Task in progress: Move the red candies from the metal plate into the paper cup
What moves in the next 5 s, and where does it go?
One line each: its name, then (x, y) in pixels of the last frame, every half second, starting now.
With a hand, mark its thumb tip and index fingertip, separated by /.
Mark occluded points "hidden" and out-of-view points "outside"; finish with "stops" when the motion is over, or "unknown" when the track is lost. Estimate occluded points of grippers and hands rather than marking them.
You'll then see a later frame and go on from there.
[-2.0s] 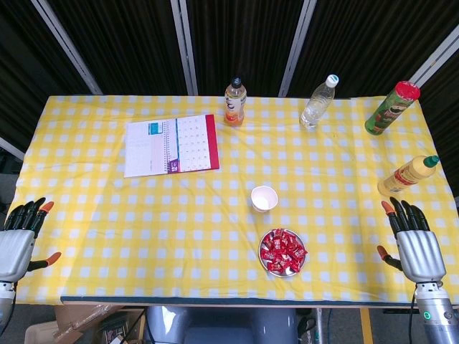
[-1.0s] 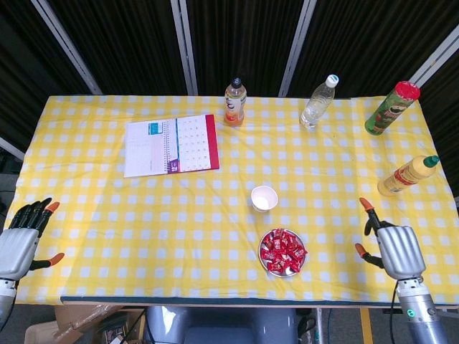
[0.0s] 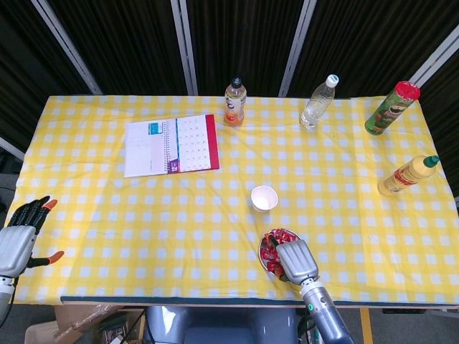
red wrapped candy: (283, 258) (283, 258) (283, 258) (280, 252) (277, 241) (270, 223) (262, 209) (255, 203) (253, 202) (254, 193) (262, 200)
right robot hand: (275, 270)/(266, 236) (284, 267)/(275, 229) (293, 266)/(289, 239) (290, 259)/(288, 243) (284, 247)/(281, 233) (278, 222)/(275, 212) (270, 209)/(268, 199) (263, 203)/(260, 194) (259, 202)/(257, 193) (259, 198)/(256, 185) (260, 198)/(257, 178)

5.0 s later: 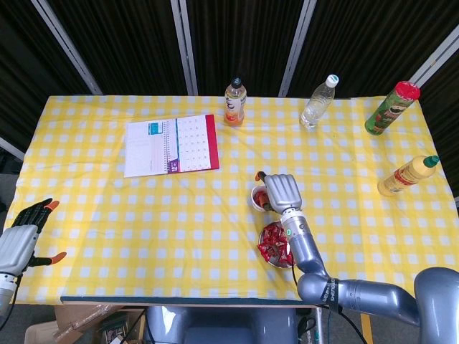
red wrapped candy: (275, 246) (275, 246) (275, 246) (275, 246) (275, 246) (275, 243) (274, 235) (271, 220) (260, 201) (258, 194) (258, 197)
right robot hand: (260, 198)/(257, 178) (264, 203)/(258, 173) (284, 247)/(276, 210) (281, 259)/(273, 223) (281, 258)/(276, 231) (281, 249)/(277, 232) (277, 240)/(274, 226) (272, 226)/(270, 212) (262, 207)/(260, 193) (259, 200)/(258, 188) (258, 203)/(256, 187)

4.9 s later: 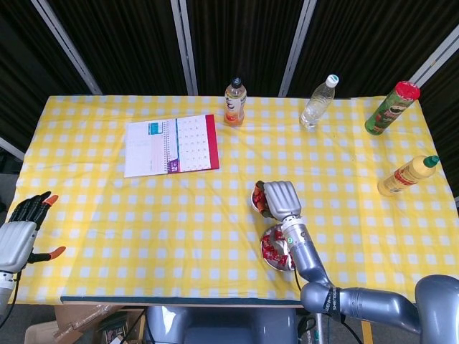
metal plate: (284, 247) (284, 247) (284, 247) (284, 247) (284, 247) (284, 247) (284, 247) (284, 247) (285, 247) (288, 247) (296, 252)
red wrapped candy: (269, 252) (269, 252) (269, 252) (269, 252) (269, 252) (269, 252) (269, 247) (270, 245) (270, 245) (271, 244) (274, 240)
right robot hand: (259, 203)/(257, 190) (256, 204)/(251, 178) (265, 229)/(263, 199) (282, 252)/(276, 222) (275, 262)/(267, 229) (273, 261)/(265, 230) (273, 256)/(267, 228) (274, 252)/(270, 225) (275, 252)/(272, 225) (274, 252)/(271, 229) (276, 246)/(274, 234)

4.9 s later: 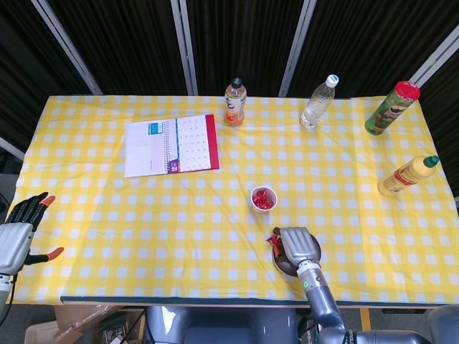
red wrapped candy: (274, 241) (273, 235) (276, 228) (281, 224) (278, 213) (265, 198) (244, 212) (240, 224) (241, 228) stops
red wrapped candy: hidden hidden (290, 252) (295, 253) (298, 253) hidden hidden (300, 252) stops
right robot hand: (275, 247)/(274, 235) (276, 241)/(274, 230) (279, 234)/(277, 223) (284, 230)/(283, 220) (281, 220)/(280, 209) (271, 206)/(268, 194) (267, 201)/(263, 188) (270, 201)/(265, 185) (278, 214)/(273, 193) (264, 237)/(258, 213) (245, 245)/(239, 221)

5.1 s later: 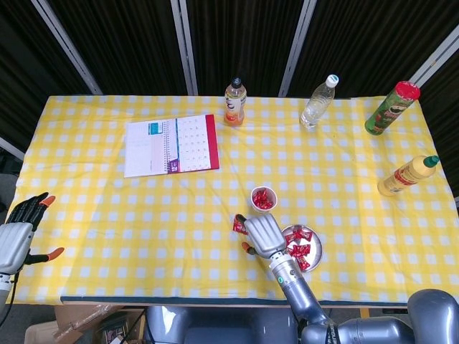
red wrapped candy: (241, 228) (241, 228) (241, 228) (243, 233) (245, 234) (257, 206) (261, 199) (264, 195) stops
right robot hand: (243, 244)/(237, 220) (240, 239)/(235, 217) (242, 237)/(237, 217) (242, 237)/(240, 225) (242, 237)/(241, 226) (255, 211)/(255, 199) (264, 206)/(260, 185) (270, 205)/(264, 178) (293, 237)/(284, 211) (299, 249)/(293, 232) (303, 257)/(297, 239)

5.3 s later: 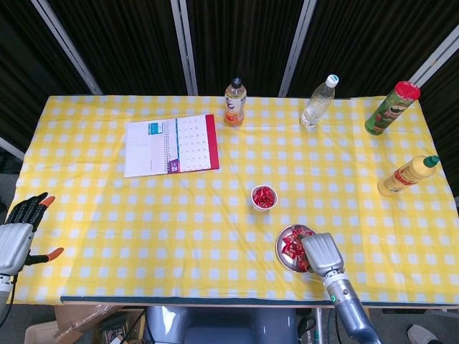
red wrapped candy: (300, 252) (298, 256) (297, 257) (294, 260) (293, 251) (279, 224) (265, 207) (262, 200) stops
right robot hand: (305, 261)/(299, 244) (300, 265)/(295, 247) (299, 265)/(294, 248) (296, 265)/(292, 250) (294, 254)/(290, 241) (280, 228)/(278, 214) (266, 210)/(265, 196) (263, 202)/(260, 185) (269, 205)/(264, 185) (283, 226)/(278, 206) (296, 244)/(290, 221)

